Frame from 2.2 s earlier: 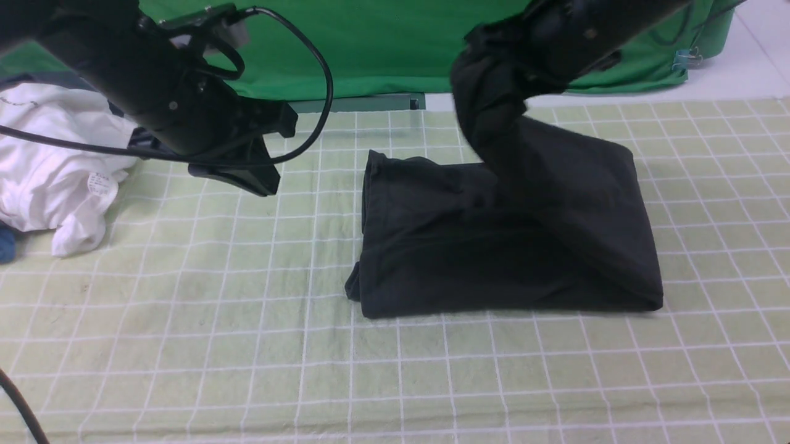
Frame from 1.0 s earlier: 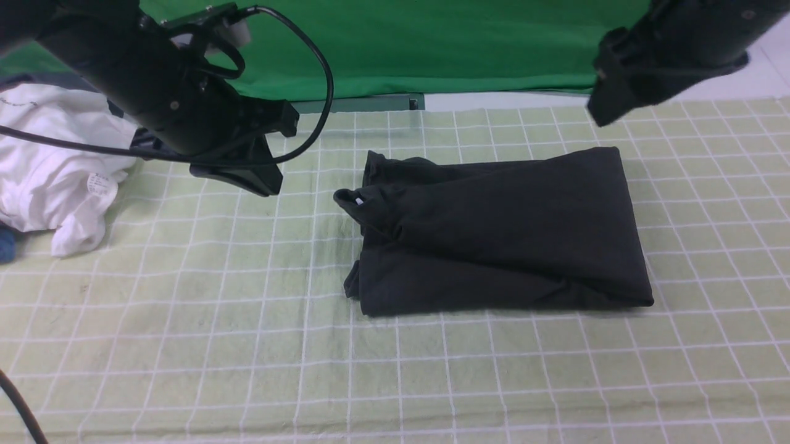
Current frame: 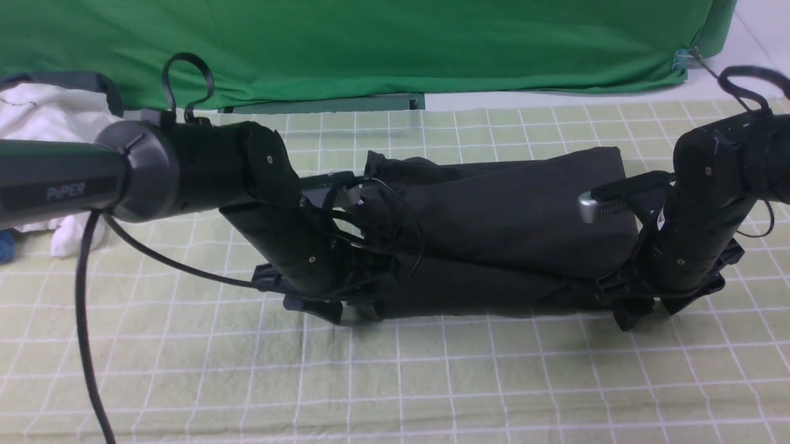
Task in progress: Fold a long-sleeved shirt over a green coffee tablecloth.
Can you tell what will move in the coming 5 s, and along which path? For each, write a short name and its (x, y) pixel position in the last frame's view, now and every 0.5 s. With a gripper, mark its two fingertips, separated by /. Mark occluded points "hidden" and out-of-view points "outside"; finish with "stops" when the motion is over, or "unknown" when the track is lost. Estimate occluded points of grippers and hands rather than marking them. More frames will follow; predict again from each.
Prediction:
dark long-sleeved shirt: (501, 234) (501, 234) (501, 252) (500, 270) (500, 284) stops
robot's left gripper: (342, 315)/(379, 314) (380, 308)/(383, 308) (373, 386)/(375, 386) (362, 353)/(364, 353) (304, 267)/(317, 270) (310, 247)/(324, 251) (319, 243)/(320, 244) (321, 239)/(322, 239) (321, 239)/(322, 240) (319, 235)/(320, 235) (277, 137)/(279, 138)
robot's right gripper: (618, 320)/(661, 307) (633, 311)/(642, 308) (672, 344)/(674, 344) (686, 347)/(725, 335) outside outside outside outside outside outside outside

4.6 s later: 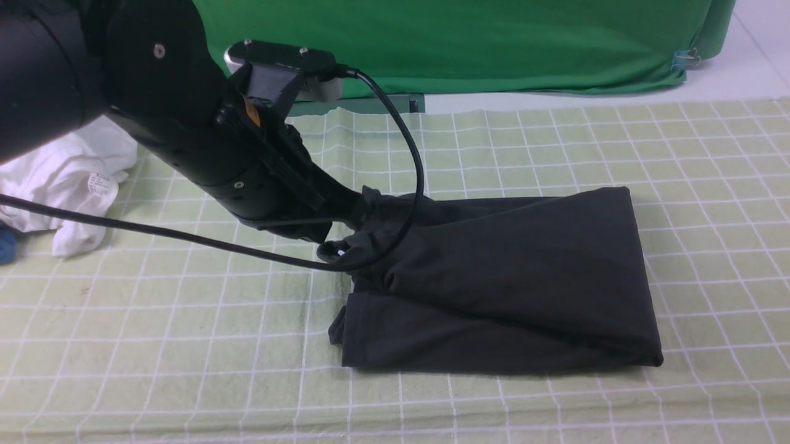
robot's left gripper: (318, 230)/(319, 231) (254, 105)/(255, 105) (142, 201)/(143, 201) (104, 303)/(105, 304) (74, 286)/(76, 288) (10, 334)/(13, 334) (37, 369)/(39, 369) (34, 372)/(36, 372) (41, 375)/(43, 375) stops

